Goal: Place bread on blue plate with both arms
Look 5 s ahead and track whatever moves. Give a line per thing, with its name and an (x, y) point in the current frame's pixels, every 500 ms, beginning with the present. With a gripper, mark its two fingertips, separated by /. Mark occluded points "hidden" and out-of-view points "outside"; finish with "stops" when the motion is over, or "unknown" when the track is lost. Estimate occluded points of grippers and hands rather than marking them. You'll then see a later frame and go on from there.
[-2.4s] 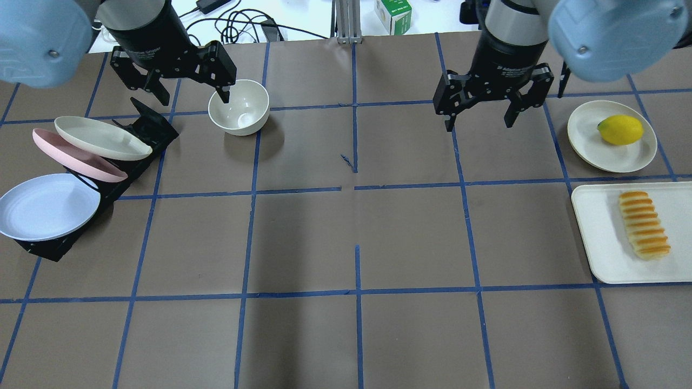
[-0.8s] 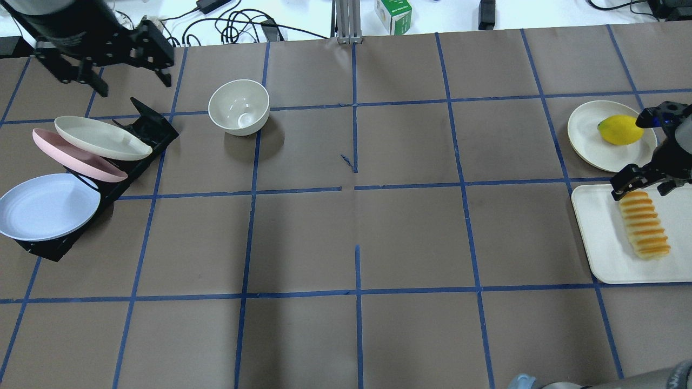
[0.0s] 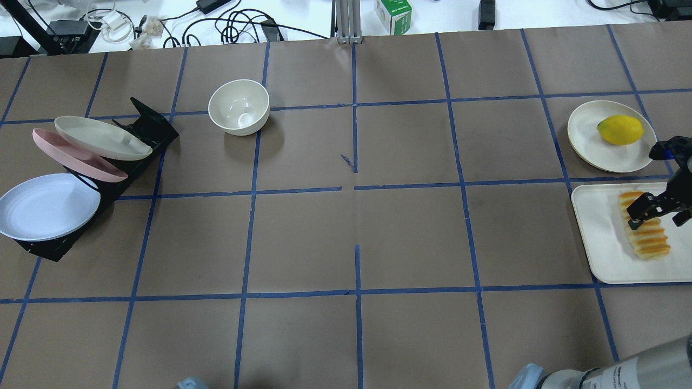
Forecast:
blue plate: (49, 206) (49, 206) (49, 206) (49, 206) (45, 206) (26, 204) (3, 200) (6, 183) (117, 129) (247, 110) (324, 139)
striped bread loaf: (644, 224) (646, 224) (649, 222) (653, 215) (656, 210) (659, 202) (658, 190) (658, 178) (646, 147) (613, 132) (585, 135)
robot's left gripper: outside outside outside/(11, 203) outside/(7, 220) outside outside outside outside (45, 145)/(45, 145) (200, 120)/(200, 120) (288, 154)/(288, 154)
robot's right gripper: (632, 226)/(673, 223) (630, 229)/(662, 228) (643, 227)/(649, 227) (650, 218)/(656, 218) (651, 216)/(656, 216) (654, 206)/(658, 206) (654, 194)/(659, 193) (655, 182)/(660, 182) (646, 152)/(651, 151) (607, 137)/(611, 136) (583, 139)/(587, 138)

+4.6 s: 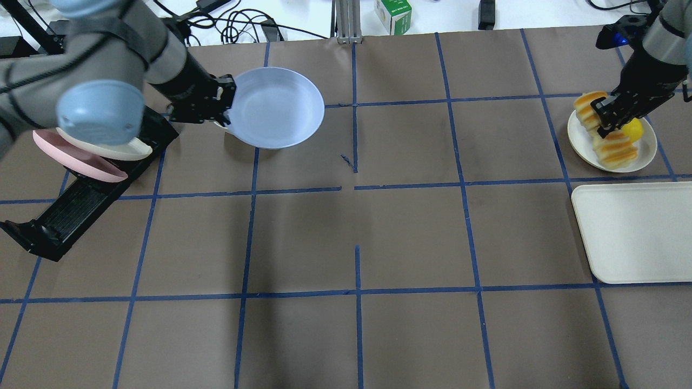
blue plate: (272, 107) (336, 147) (351, 168) stops
striped bread loaf: (607, 130) (580, 136) (521, 136) (465, 146) (411, 161) (357, 176) stops
robot's left gripper: (224, 124)/(224, 124) (297, 162)/(297, 162) (310, 186)/(316, 183) (274, 171)/(310, 156) (234, 144)/(283, 133) (206, 136)/(264, 128) (173, 129)/(231, 127) (169, 127)/(227, 123) stops
robot's right gripper: (602, 135)/(606, 134) (577, 141)/(582, 140) (522, 143)/(527, 142) (443, 141)/(447, 140) (369, 159)/(373, 159) (349, 175)/(356, 176) (346, 158)/(385, 160) (424, 126)/(472, 119) (472, 113)/(525, 103) (482, 105)/(536, 97) (480, 109)/(535, 103)

